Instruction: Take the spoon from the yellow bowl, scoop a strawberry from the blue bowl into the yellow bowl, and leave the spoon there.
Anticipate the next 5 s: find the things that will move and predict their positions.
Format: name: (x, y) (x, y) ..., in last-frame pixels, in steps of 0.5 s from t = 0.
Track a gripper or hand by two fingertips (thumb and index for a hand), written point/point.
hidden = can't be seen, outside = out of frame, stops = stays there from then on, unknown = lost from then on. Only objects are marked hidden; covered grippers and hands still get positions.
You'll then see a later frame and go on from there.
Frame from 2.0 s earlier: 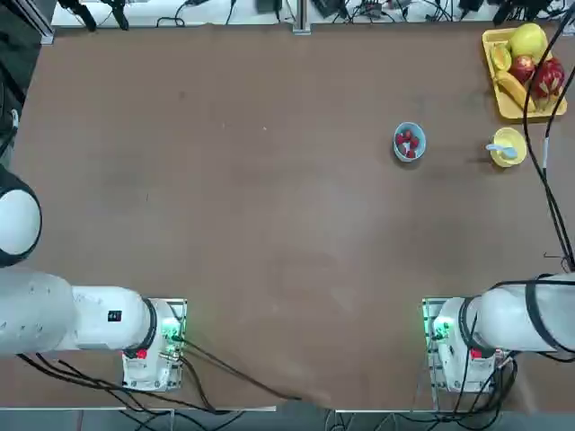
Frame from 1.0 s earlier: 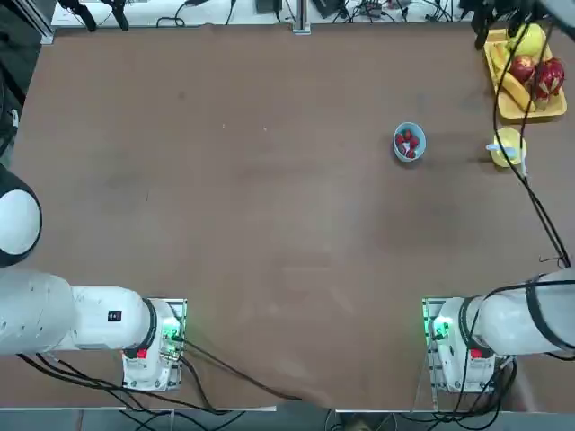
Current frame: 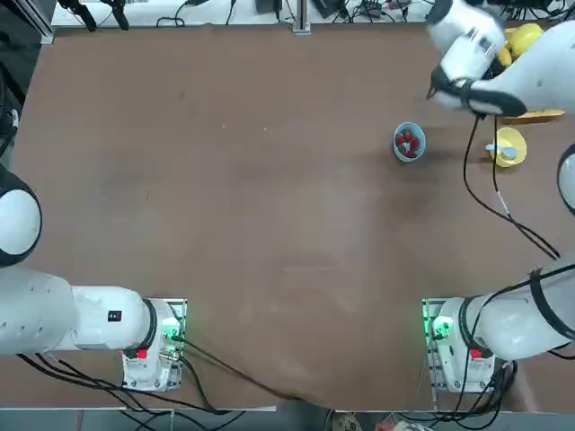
right gripper: (479, 106)/(505, 95) (486, 131)/(505, 118) (491, 145)/(503, 131) (491, 153)/(499, 137) (491, 154)/(496, 140) (491, 150)/(493, 144) (491, 149)/(493, 145) (491, 149)/(493, 145) (491, 148)/(493, 145) (491, 143)/(493, 139) (491, 120)/(492, 117)

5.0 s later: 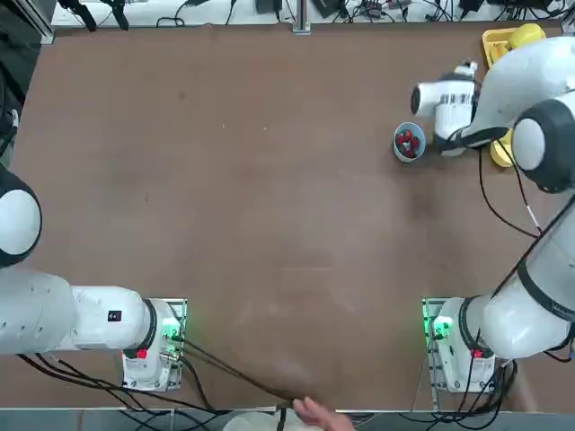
light blue spoon: hidden hidden (452, 95) (429, 108) (414, 118) (404, 125) (402, 128) (404, 128) (404, 130) (402, 132) (403, 136)
right gripper: (491, 120)/(492, 117) (481, 96)/(483, 93) (457, 89)/(460, 88) (429, 99)/(432, 98) (416, 107)/(420, 107) (408, 113)/(412, 113) (409, 115)/(413, 115) (412, 116)/(416, 116) (411, 121)/(416, 122) (411, 123)/(415, 124) (411, 127)/(415, 128)
human hand: (302, 419)/(295, 401) outside outside outside outside (284, 418)/(289, 405) outside outside outside outside outside

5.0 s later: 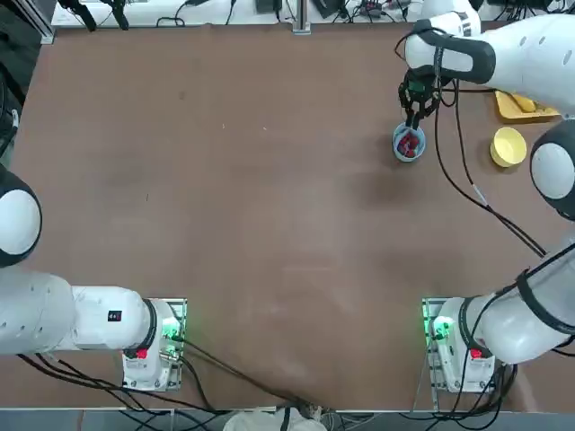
light blue spoon: (403, 136) (404, 140) (404, 141) (403, 142) (402, 142) (402, 143) (403, 146) (403, 147) hidden hidden hidden
right gripper: (411, 127)/(415, 128) (411, 132)/(415, 133) (411, 134)/(415, 135) (408, 134)/(412, 134) (403, 133)/(407, 133) (399, 132)/(402, 131) (395, 135)/(399, 133) (392, 138)/(395, 136) (390, 142)/(393, 139) stops

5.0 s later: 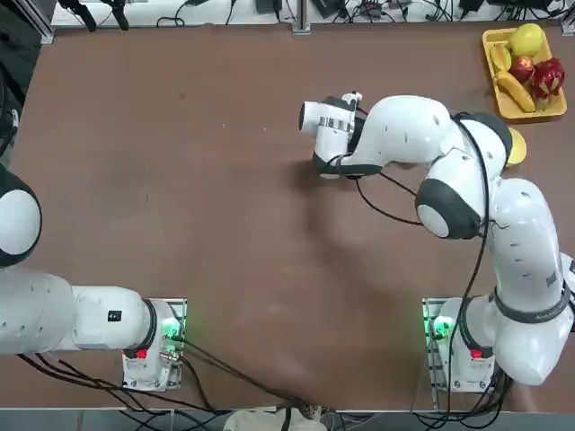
right gripper: (389, 145)/(391, 141) (392, 146)/(393, 143) (392, 146)/(393, 143) (393, 146)/(394, 143) (394, 145)/(394, 142) (399, 138)/(399, 134) (408, 122)/(409, 119) (433, 95)/(434, 92) (458, 93)/(460, 90) (480, 106)/(482, 103) (487, 115)/(489, 112)

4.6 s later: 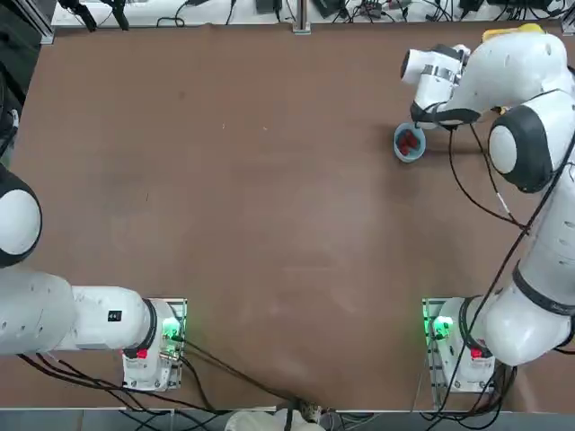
right gripper: (485, 110)/(488, 106) (487, 117)/(490, 114) (489, 125)/(491, 122) (489, 128)/(492, 125) (489, 126)/(492, 123) (489, 123)/(491, 120) (487, 128)/(493, 124) (483, 135)/(497, 123) (475, 131)/(498, 115) (465, 120)/(493, 104) (469, 96)/(500, 83)

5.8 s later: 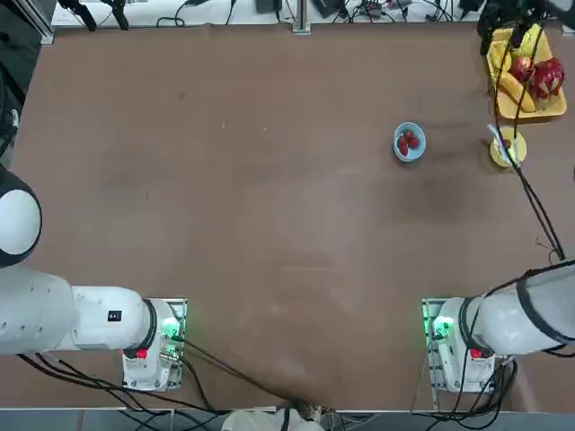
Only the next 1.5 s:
right gripper: (482, 54)/(514, 48) (498, 38)/(531, 33) (503, 29)/(537, 26) (505, 27)/(539, 25)

